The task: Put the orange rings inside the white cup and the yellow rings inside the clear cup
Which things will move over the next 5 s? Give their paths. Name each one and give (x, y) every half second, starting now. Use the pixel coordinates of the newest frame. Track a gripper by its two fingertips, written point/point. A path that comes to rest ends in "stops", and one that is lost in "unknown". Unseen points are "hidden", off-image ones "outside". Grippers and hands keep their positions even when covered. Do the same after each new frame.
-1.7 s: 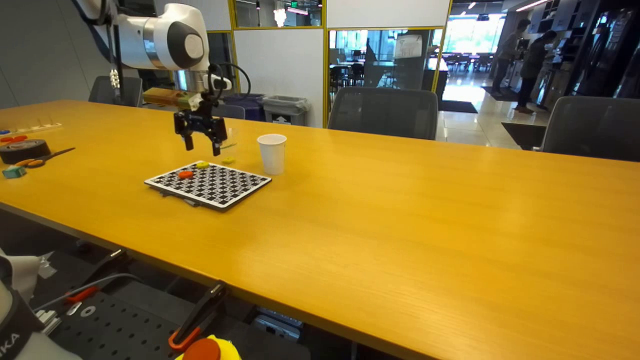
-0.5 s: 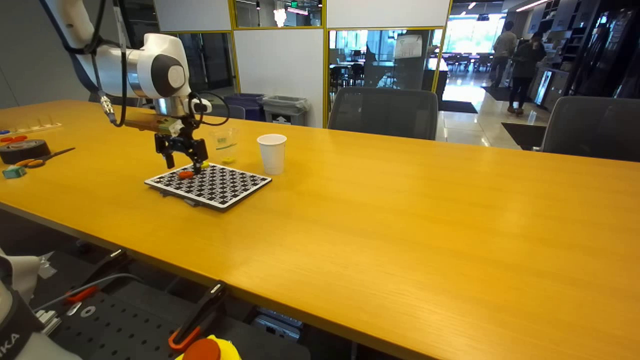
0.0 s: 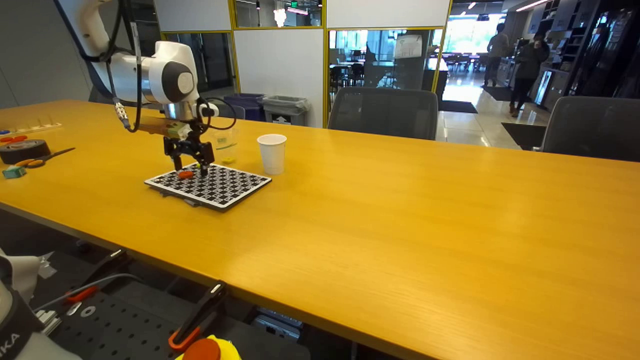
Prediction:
orange ring: (185, 175) (185, 175) (189, 173) (193, 171) (197, 169) (229, 137) (252, 124) (266, 127) hidden hidden hidden
gripper: (204, 175)/(180, 169) (204, 177)/(181, 171) (202, 177)/(179, 171) (198, 177)/(187, 174) (206, 170)/(196, 167) (238, 136)/(228, 134) (261, 122)/(251, 120) (275, 131)/(265, 128) (281, 133)/(266, 130) (276, 131)/(254, 126) (240, 133)/(218, 129)

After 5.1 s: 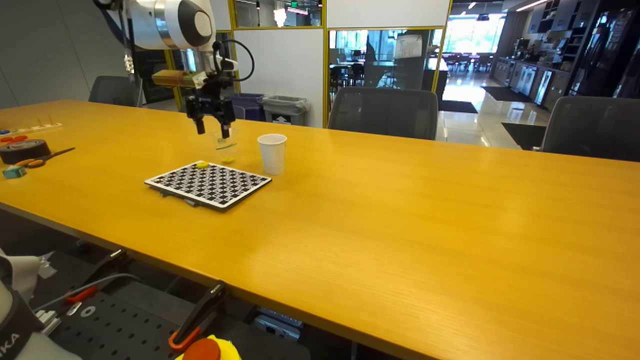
yellow ring: (202, 165) (202, 165) (202, 165) (202, 165) (202, 165) (202, 165) (202, 165) (203, 166) (201, 162) (194, 151) (194, 135)
gripper: (227, 137)/(205, 133) (202, 146)/(178, 142) (205, 153)/(181, 149) (213, 157)/(190, 152) (215, 162)/(194, 156) (215, 165)/(194, 158) (216, 165)/(195, 159) (212, 167)/(201, 164) (210, 166)/(201, 163) (199, 154)/(190, 152) (202, 135)/(193, 132)

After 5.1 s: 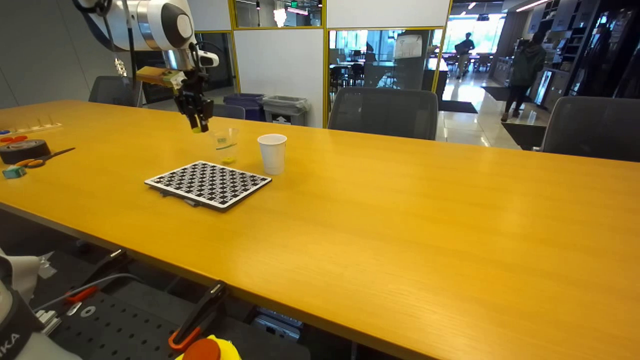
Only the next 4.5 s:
yellow ring: (197, 130) (216, 123) (219, 129) (222, 137) (224, 145) (230, 158) stops
gripper: (206, 131)/(197, 128) (223, 123)/(215, 121) (235, 128)/(227, 126) (233, 130)/(225, 127) (231, 130)/(220, 126) (232, 122)/(213, 117) (219, 110)/(197, 107) (213, 115)/(188, 113) (238, 128)/(199, 122) (252, 122)/(207, 114)

